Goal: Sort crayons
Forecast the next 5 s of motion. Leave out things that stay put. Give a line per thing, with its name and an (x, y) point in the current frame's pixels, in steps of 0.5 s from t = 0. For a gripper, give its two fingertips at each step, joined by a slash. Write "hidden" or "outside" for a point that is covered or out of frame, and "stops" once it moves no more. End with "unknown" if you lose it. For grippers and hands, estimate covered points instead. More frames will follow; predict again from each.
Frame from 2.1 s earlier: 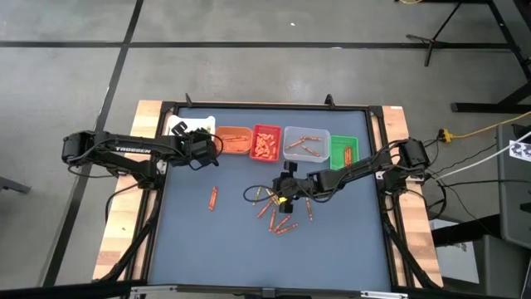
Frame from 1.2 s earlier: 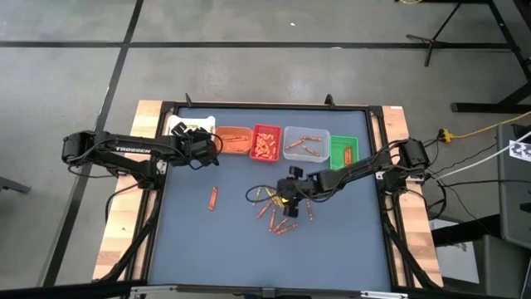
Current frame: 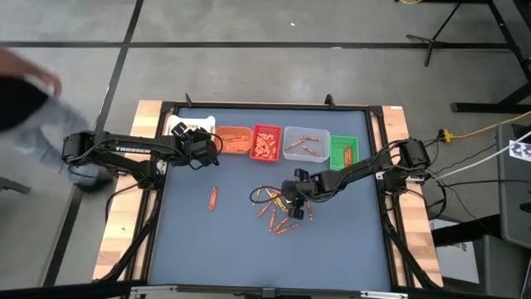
orange crayon: (278, 194) (278, 194) (288, 181) hidden hidden hidden hidden hidden hidden hidden hidden
robot's left gripper: (198, 134)/(204, 140) (198, 134)/(204, 140) (198, 134)/(204, 139) (198, 134)/(204, 139) (199, 135)/(204, 140) (199, 135)/(204, 140) (199, 135)/(205, 140) (205, 133)/(211, 138) (227, 152)/(232, 157) (211, 189)/(216, 193) (207, 198)/(212, 202)
robot's right gripper: (287, 197)/(288, 194) (288, 196)/(288, 195) (294, 188)/(294, 187) (327, 153)/(327, 152) (346, 151)/(347, 151) (346, 151)/(347, 151) (344, 153)/(349, 149) stops

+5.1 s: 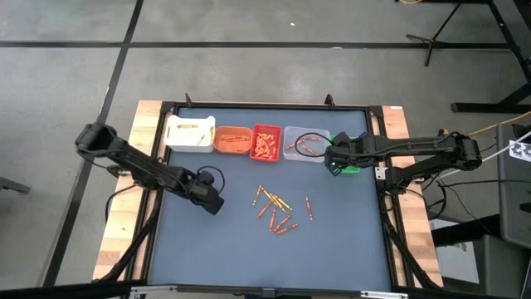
robot's left gripper: (206, 199)/(212, 202) (206, 197)/(212, 200) (207, 196)/(212, 198) (208, 195)/(209, 195) (210, 190)/(210, 190) (222, 185)/(222, 185) (238, 161)/(238, 162) (235, 141)/(235, 141) (231, 134)/(232, 135) stops
robot's right gripper: (340, 153)/(346, 149) (340, 153)/(346, 149) (340, 153)/(346, 149) (340, 153)/(346, 149) (340, 153)/(346, 149) (338, 153)/(344, 149) (333, 152)/(339, 148) (330, 153)/(336, 149) (329, 154)/(334, 150) (323, 159)/(329, 155) (313, 172)/(318, 168)

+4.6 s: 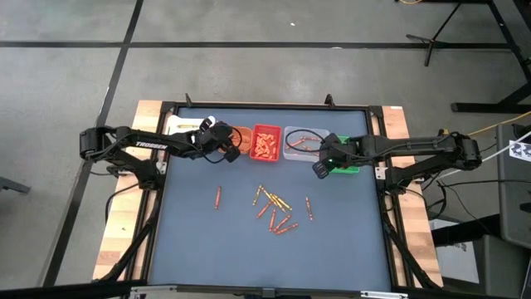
yellow crayon: (257, 195) (257, 195) (257, 195) (257, 195) (257, 195) (257, 195) (252, 194) (246, 192) (238, 189) (234, 188) hidden
yellow crayon: (282, 202) (282, 202) (282, 202) (282, 202) (282, 202) (282, 202) (282, 202) (281, 202) (271, 194) (261, 186) (258, 181)
robot's left gripper: (230, 133)/(233, 136) (230, 133)/(233, 136) (230, 133)/(233, 136) (230, 133)/(233, 136) (230, 133)/(233, 136) (230, 133)/(233, 137) (230, 133)/(233, 137) (239, 143)/(241, 147) (249, 174)/(249, 179) (253, 183)/(252, 188) (258, 183)/(256, 188)
robot's right gripper: (321, 161)/(326, 157) (308, 177)/(312, 172) (294, 200)/(297, 193) (287, 206)/(289, 200) (288, 209)/(290, 203) (288, 209)/(290, 203) (289, 206)/(290, 204) (289, 203)/(290, 203) (281, 195)/(281, 195) (268, 189)/(268, 188) (265, 182)/(265, 182)

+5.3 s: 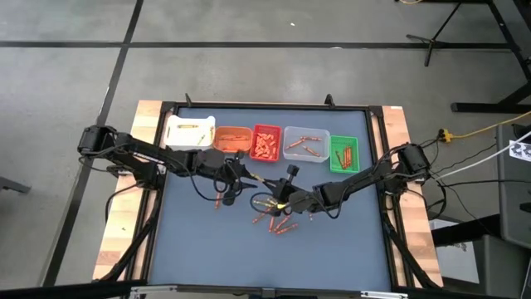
yellow crayon: (260, 179) (255, 181) (255, 183) (256, 186) (256, 188) (256, 189) (255, 189) (253, 183) (234, 163) hidden hidden
robot's left gripper: (258, 180)/(257, 185) (257, 179)/(256, 185) (257, 176)/(257, 182) (254, 177)/(254, 182) (254, 184)/(253, 189) (252, 186)/(252, 191) (252, 189)/(252, 189) (253, 186)/(253, 187) (241, 161)/(241, 161) (206, 135)/(206, 135) (196, 130)/(196, 130)
robot's right gripper: (264, 182)/(265, 182) (264, 184)/(264, 183) (263, 184)/(264, 184) (264, 184)/(264, 184) (265, 185)/(265, 184) (266, 185)/(266, 184) (271, 190)/(271, 190) (277, 195)/(277, 195) stops

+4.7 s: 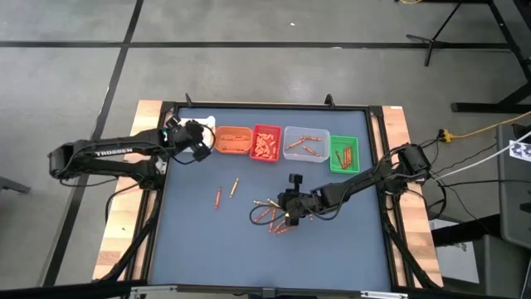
robot's right gripper: (278, 196)/(278, 195) (279, 196)/(279, 195) (279, 196)/(279, 195) (280, 201)/(280, 201) (276, 210)/(276, 206) (293, 222)/(292, 215) (299, 230)/(297, 222) (295, 230)/(293, 223) (295, 228)/(294, 225) (295, 227)/(295, 226) (307, 220)/(307, 219)

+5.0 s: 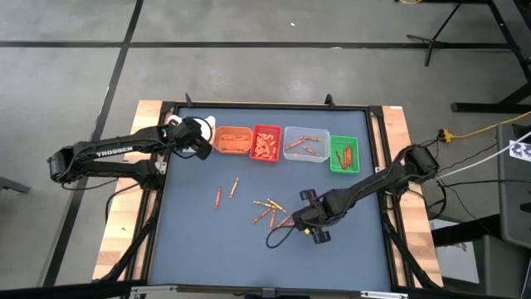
robot's left gripper: (197, 135)/(202, 138) (197, 135)/(202, 138) (197, 135)/(202, 138) (197, 135)/(202, 138) (197, 135)/(202, 138) (213, 142)/(216, 146) (223, 164)/(226, 168) (234, 183)/(237, 188) (237, 185)/(239, 190) stops
robot's right gripper: (307, 220)/(307, 219) (326, 185)/(326, 184) (347, 159)/(347, 159) (349, 153)/(350, 153) stops

